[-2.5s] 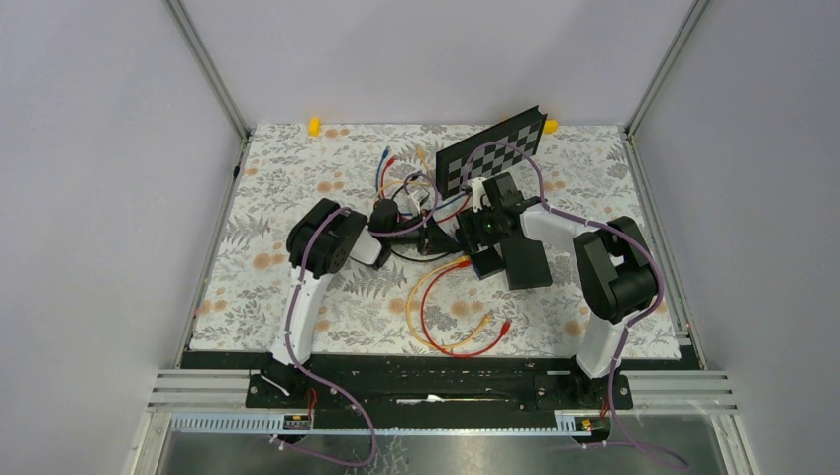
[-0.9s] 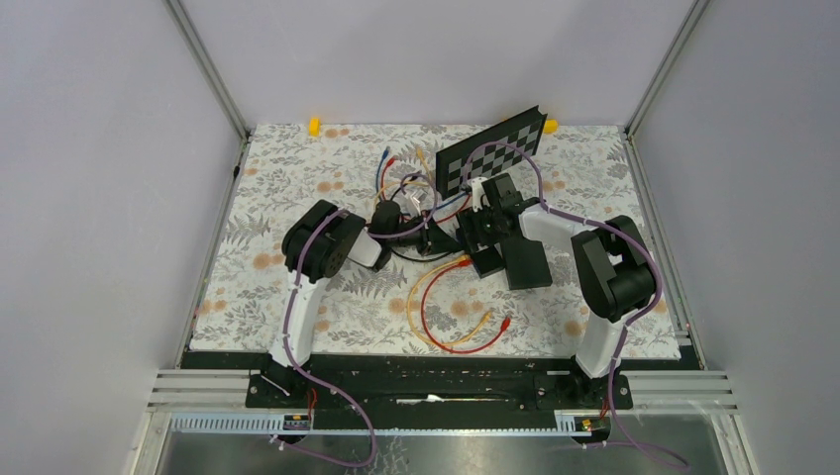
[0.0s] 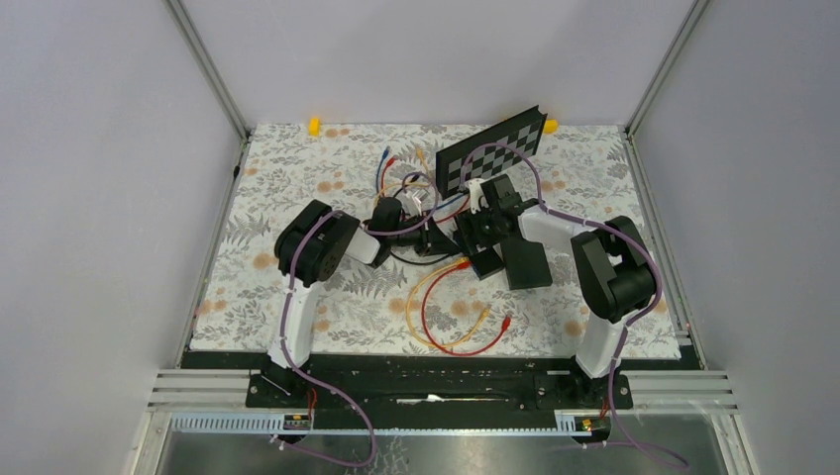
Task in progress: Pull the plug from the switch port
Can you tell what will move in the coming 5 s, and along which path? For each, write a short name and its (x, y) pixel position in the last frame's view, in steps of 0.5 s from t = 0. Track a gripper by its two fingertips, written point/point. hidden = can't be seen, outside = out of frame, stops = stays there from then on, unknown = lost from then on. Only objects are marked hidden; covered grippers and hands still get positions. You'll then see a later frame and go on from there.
robot's right gripper: (465, 250)/(485, 239) (463, 250)/(483, 240) (460, 249)/(480, 239) (468, 245)/(489, 236) (466, 246)/(487, 237) (464, 247)/(484, 238) (465, 247)/(484, 238) (466, 253)/(489, 241) (473, 262)/(495, 246) (473, 274)/(495, 255) (477, 268)/(495, 254)

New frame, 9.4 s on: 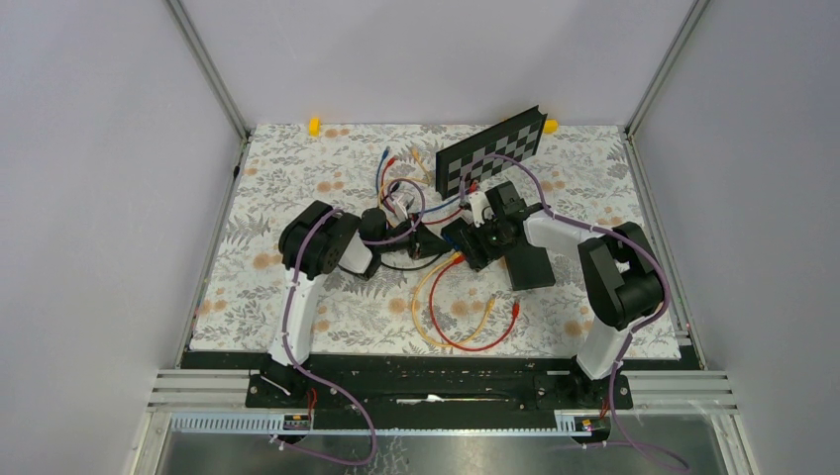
small black network switch: (467, 244) (469, 244) (471, 243) (476, 236) (482, 230) (481, 226) (463, 226) (451, 217) (429, 200) (409, 186) (437, 230)
red network cable: (461, 312) (461, 312) (461, 311) (464, 304) (467, 298) (466, 294) (455, 298) (444, 291) (418, 268) (379, 232) (376, 240)
yellow network cable: (444, 306) (444, 305) (446, 303) (449, 297) (452, 292) (452, 288) (441, 290) (432, 285) (410, 265) (377, 231) (377, 245)
black cable: (398, 241) (398, 241) (400, 240) (402, 235) (405, 231) (404, 229) (393, 234) (379, 231) (347, 223) (305, 219) (326, 250)
robot's left gripper: (452, 247)/(452, 247) (445, 243)/(445, 243) (454, 247)/(454, 246) (445, 236)/(445, 235) (450, 250)/(453, 246) (444, 237)/(455, 230) (446, 229)/(457, 223) (451, 217)/(455, 215) (415, 180)/(422, 185) (395, 150)/(403, 159) (443, 246)/(445, 255)
robot's right gripper: (474, 264)/(492, 252) (469, 261)/(487, 249) (476, 264)/(495, 252) (469, 255)/(487, 242) (479, 256)/(500, 245) (485, 247)/(506, 237) (466, 255)/(485, 242) (464, 255)/(483, 242) (461, 237)/(486, 215) (482, 228)/(509, 209) (490, 228)/(516, 214)

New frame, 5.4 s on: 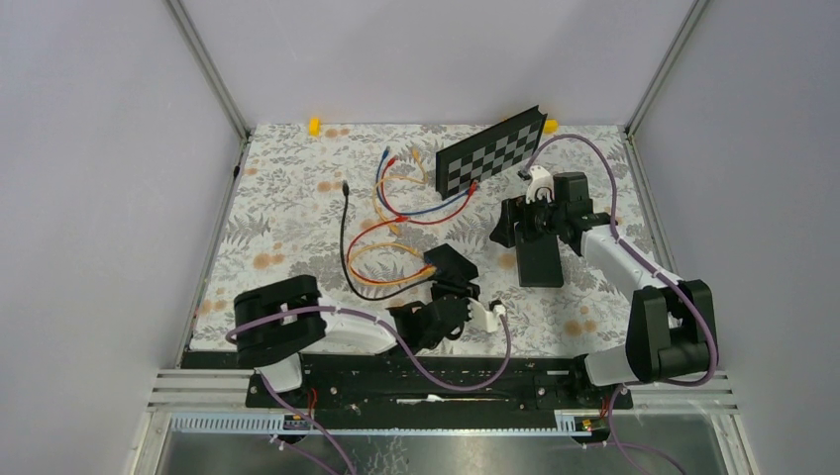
black cable: (362, 265) (385, 308) (403, 342) (408, 353) (409, 354) (413, 356) (417, 356) (422, 354) stops
robot's left gripper: (456, 268)/(457, 276) (456, 274)/(459, 300) (452, 281)/(456, 319) (409, 251)/(428, 277) (401, 257)/(420, 270) (402, 256)/(420, 269) (412, 260)/(424, 267) (425, 265)/(432, 266) (434, 263)/(439, 262) (440, 262)/(443, 261) (444, 261)/(445, 260)
robot's right gripper: (490, 237)/(514, 228) (489, 242)/(512, 233) (490, 246)/(511, 237) (466, 265)/(485, 247) (454, 286)/(472, 264) (448, 303)/(466, 279) (449, 292)/(465, 274) (454, 282)/(472, 265) (456, 279)/(475, 264) stops

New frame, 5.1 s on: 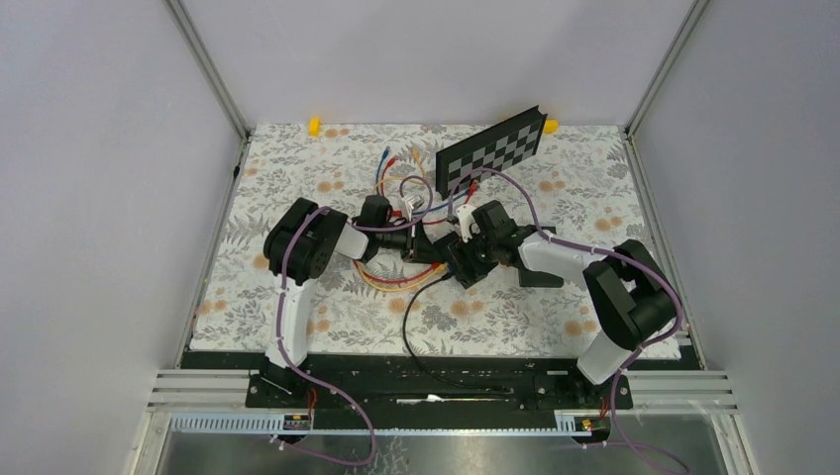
red network cable: (387, 256) (386, 255) (385, 256) (383, 258) (367, 250) (351, 241) (344, 228) (338, 207) (331, 149) (280, 137) (305, 169)
black cable: (425, 350) (425, 350) (426, 349) (429, 347) (436, 350) (442, 353) stops
robot's left gripper: (444, 261)/(445, 260) (443, 262)/(444, 262) (440, 262)/(441, 262) (439, 266)/(440, 265) (430, 244)/(431, 245) (404, 208)/(405, 208) (347, 133)/(348, 133) (293, 117)/(295, 117) (261, 63)/(263, 62) (235, 19)/(237, 19) (290, 83)/(291, 83)

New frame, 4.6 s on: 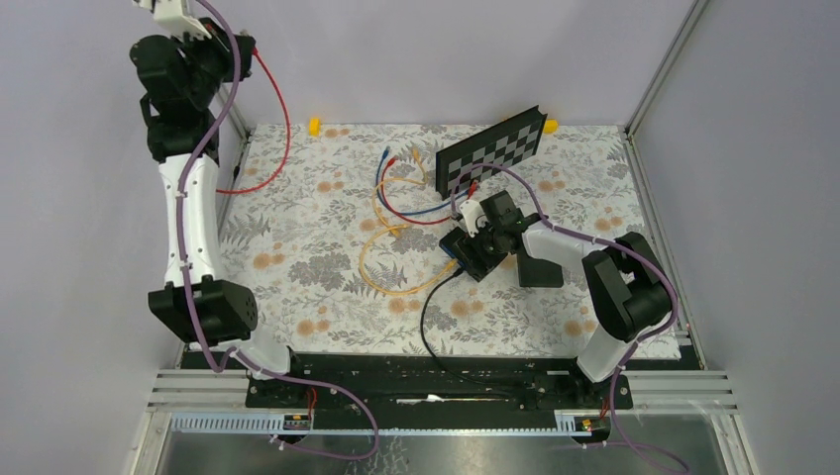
red network cable: (266, 135) (319, 181) (333, 199) stops
robot's left gripper: (247, 37)/(248, 37) (308, 92)/(309, 92) (322, 125)/(328, 124) (319, 135)/(346, 132) (388, 199)/(412, 209) (426, 256)/(439, 258) (439, 257)/(449, 256) (447, 259)/(454, 257) stops

